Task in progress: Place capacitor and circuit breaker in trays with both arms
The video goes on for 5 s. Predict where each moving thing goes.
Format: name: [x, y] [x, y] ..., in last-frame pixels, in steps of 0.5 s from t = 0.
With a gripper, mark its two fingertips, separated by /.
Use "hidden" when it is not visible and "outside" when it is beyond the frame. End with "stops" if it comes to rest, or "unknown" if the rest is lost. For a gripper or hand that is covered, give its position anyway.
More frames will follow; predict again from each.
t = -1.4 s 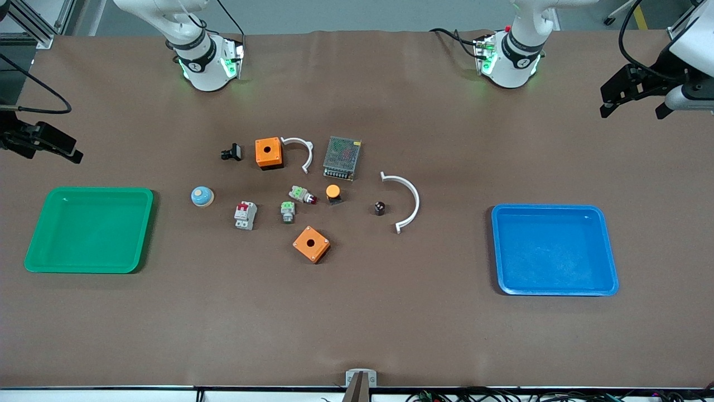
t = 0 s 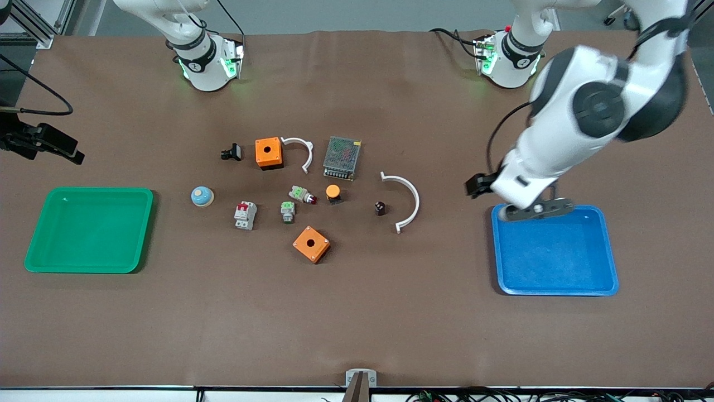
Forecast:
small black capacitor: [379, 208] [379, 208] [379, 208] hidden hidden hidden [434, 233] [491, 245] [569, 256] [582, 258] [581, 259]
white circuit breaker with red switches: [245, 216] [245, 216] [245, 216] [245, 216] [245, 216] [245, 216] [245, 216] [245, 216] [245, 216] [242, 216] [220, 216]
robot's left gripper: [474, 195]/[512, 190] [410, 207]/[441, 197] [383, 209]/[407, 197] [372, 211]/[389, 201] [373, 212]/[383, 207] [380, 221]/[390, 215] [440, 238]/[451, 232] [494, 249]/[506, 245] [567, 258]/[579, 258] [584, 256]/[595, 258] [575, 257]/[591, 259]
robot's right gripper: [37, 156]/[81, 160] [38, 156]/[81, 160] [41, 158]/[84, 162] [52, 160]/[96, 163] [77, 168]/[119, 169] [163, 176]/[202, 178] [208, 192]/[242, 192] [222, 205]/[252, 206] [228, 208]/[257, 210] [234, 211]/[255, 213] [237, 213]/[249, 214]

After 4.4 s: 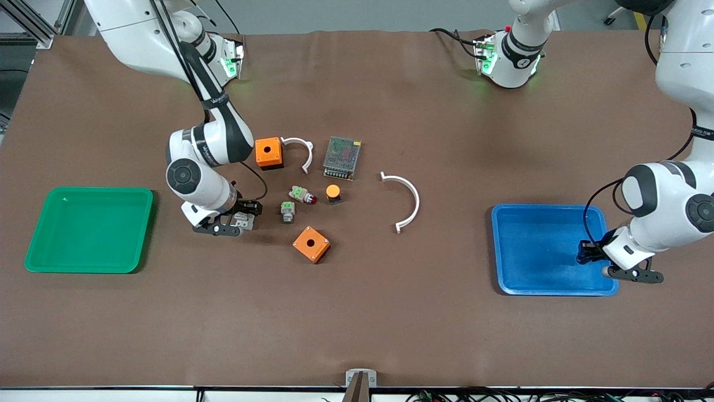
white circuit breaker with red switches: [245, 216] [223, 216] [201, 217] [149, 218] [89, 220] [78, 222] [85, 226] stops
robot's left gripper: [582, 257]/[593, 259] [578, 256]/[591, 258] [575, 260]/[609, 265] [620, 222]/[664, 228] [655, 168]/[711, 173] [622, 130]/[672, 137] [610, 116]/[660, 119] [607, 123]/[656, 126] [592, 129]/[639, 132] stops
robot's right gripper: [234, 211]/[256, 213] [237, 212]/[249, 214] [207, 213]/[220, 215] [107, 203]/[121, 206] [58, 212]/[71, 212] [72, 227]/[85, 227] [77, 226]/[90, 225] [68, 225]/[91, 225] [29, 194]/[64, 194] [67, 163]/[105, 166] [50, 155]/[93, 157]

